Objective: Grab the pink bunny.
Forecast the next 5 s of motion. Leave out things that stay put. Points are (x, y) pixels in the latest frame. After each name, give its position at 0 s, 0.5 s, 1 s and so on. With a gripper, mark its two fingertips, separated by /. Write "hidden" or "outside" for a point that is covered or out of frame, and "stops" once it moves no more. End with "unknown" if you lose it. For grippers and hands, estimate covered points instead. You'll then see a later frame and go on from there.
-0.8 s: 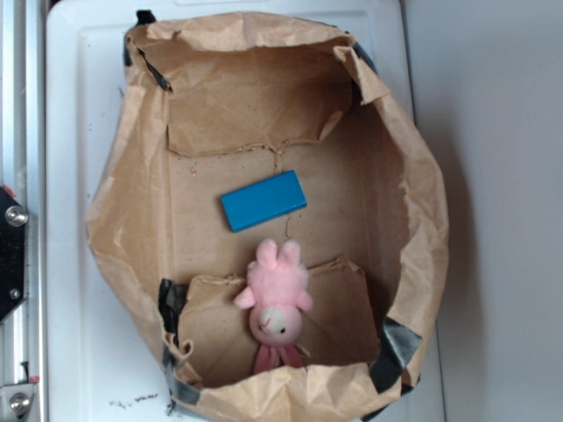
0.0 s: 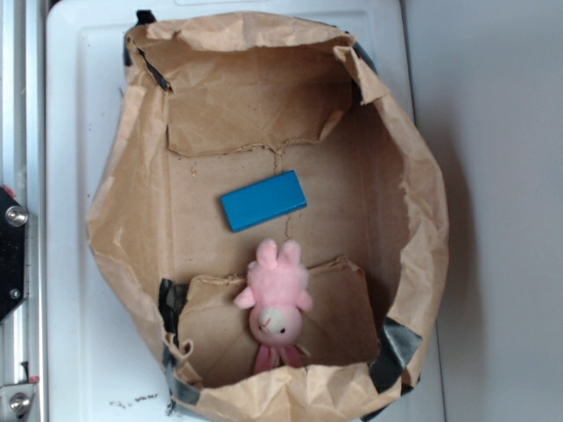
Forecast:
robot gripper: outside outside (271, 220)/(271, 101) (271, 240)/(281, 134) (270, 269)/(279, 167) (269, 298)/(277, 200) (247, 286)/(292, 210) (219, 274)/(295, 212) (229, 279)/(307, 226) (239, 280)/(313, 236) (242, 294)/(309, 259)

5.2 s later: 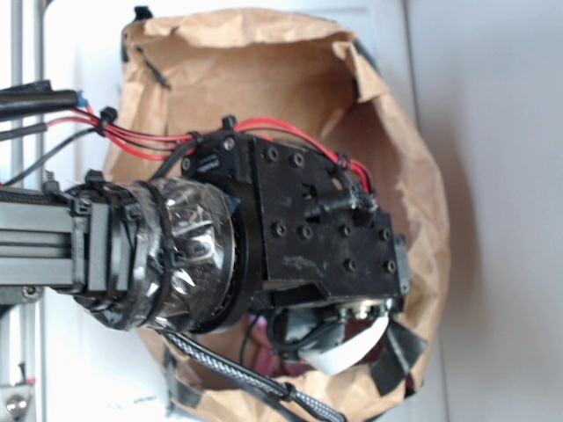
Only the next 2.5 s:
pink plush bunny: (275, 304) hidden (268, 297) hidden (225, 255) (257, 223)
robot gripper: (244, 302)/(308, 270) (249, 310)/(298, 284) (245, 306)/(287, 285) (193, 306)/(233, 282) (205, 287)/(229, 249) (250, 249)/(263, 198)

